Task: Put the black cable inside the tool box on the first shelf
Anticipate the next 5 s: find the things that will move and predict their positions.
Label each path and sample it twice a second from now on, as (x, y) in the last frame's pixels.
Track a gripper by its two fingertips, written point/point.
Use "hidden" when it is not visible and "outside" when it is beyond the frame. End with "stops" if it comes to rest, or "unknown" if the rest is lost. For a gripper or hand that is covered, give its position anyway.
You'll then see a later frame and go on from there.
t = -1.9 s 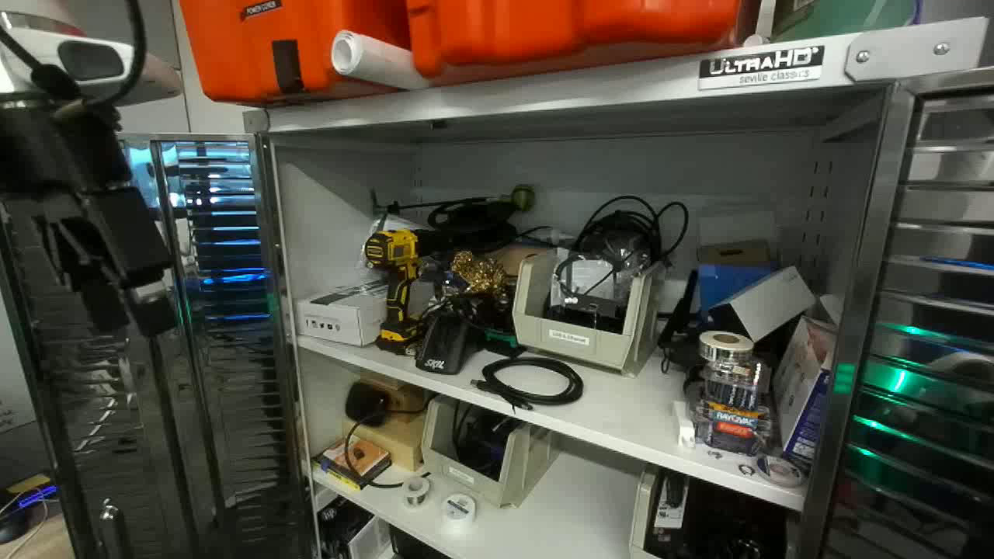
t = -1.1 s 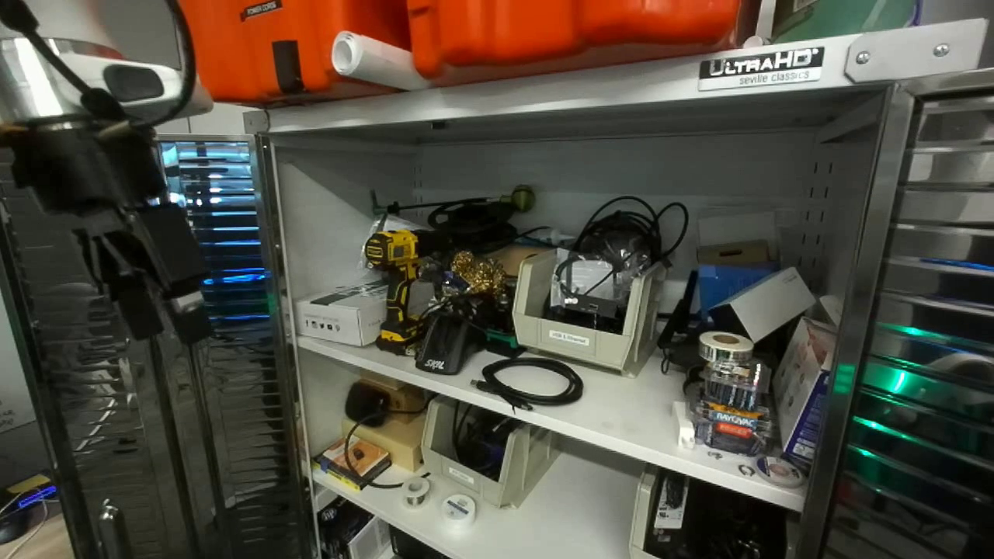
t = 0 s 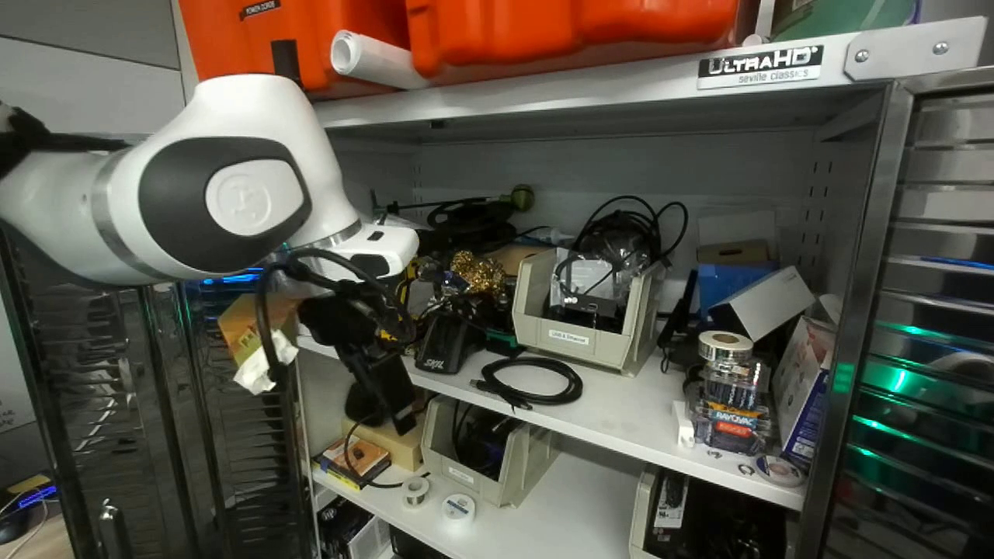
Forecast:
coiled black cable: (530, 382) (530, 382) (530, 382) (530, 382) (530, 382) (530, 382) (530, 382) (530, 382) (517, 378) (503, 379) (512, 372)
gripper: (405, 429)/(372, 395) (460, 446)/(437, 399) (487, 461)/(478, 404) (493, 434)/(492, 387) (496, 418)/(498, 375) (509, 418)/(512, 376) (514, 417)/(517, 377) (508, 418)/(510, 383) (503, 409)/(504, 396) (503, 406)/(502, 399) (511, 402)/(510, 395)

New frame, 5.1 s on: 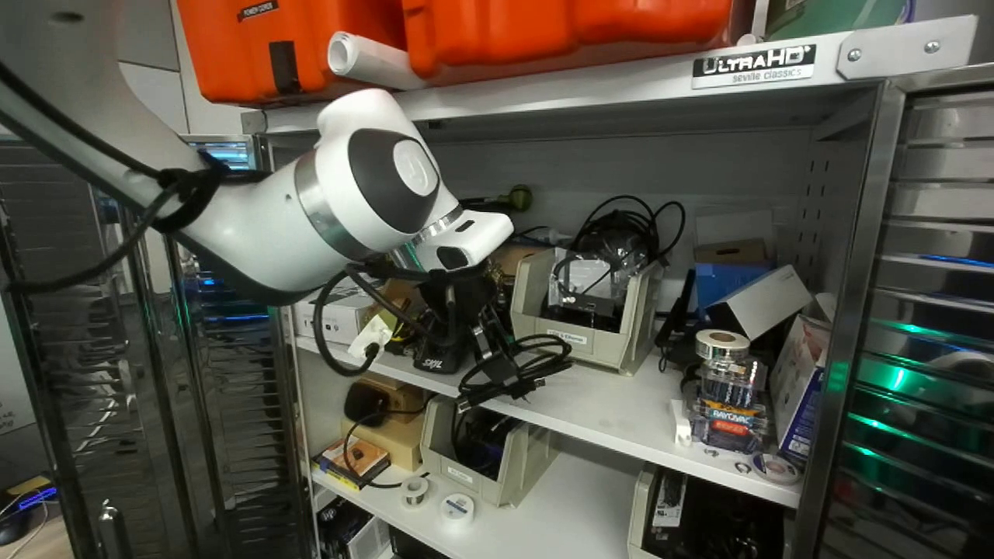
coiled black cable: (517, 368) (559, 333) (578, 291) (594, 258) (605, 257) (606, 251) (599, 262) (594, 273) (591, 281) (588, 289) (587, 292)
gripper: (521, 395)/(519, 388) (565, 365)/(562, 357) (579, 315)/(577, 306) (589, 293)/(587, 285) (605, 288)/(603, 280) (602, 273)/(600, 265) (595, 293)/(591, 278) (577, 259)/(567, 221) (569, 293)/(558, 250) (535, 341)/(524, 298) (490, 413)/(478, 367)

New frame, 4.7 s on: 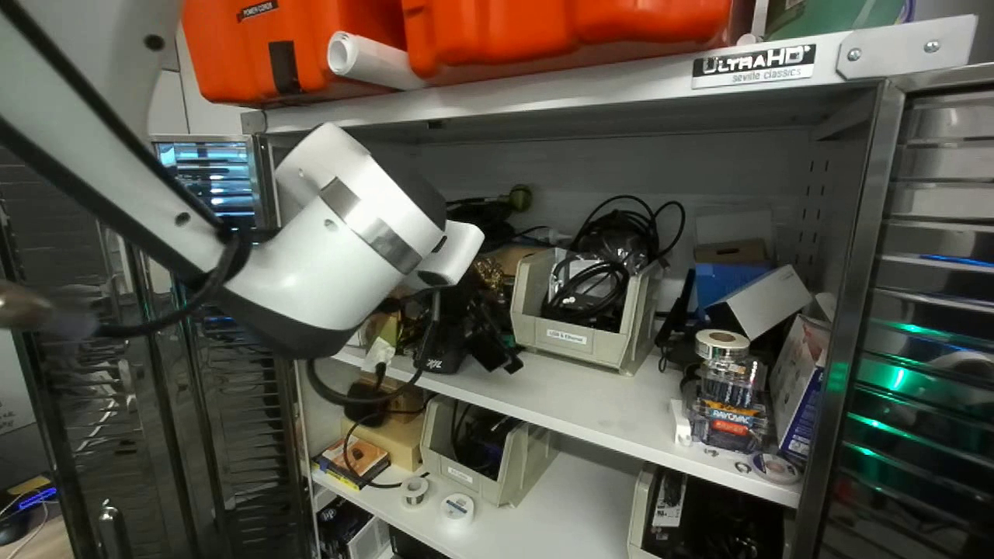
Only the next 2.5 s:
gripper: (517, 366)/(505, 322) (443, 468)/(432, 415) (337, 485)/(324, 432) (331, 463)/(294, 403) (316, 454)/(274, 391) (319, 459)/(277, 396)

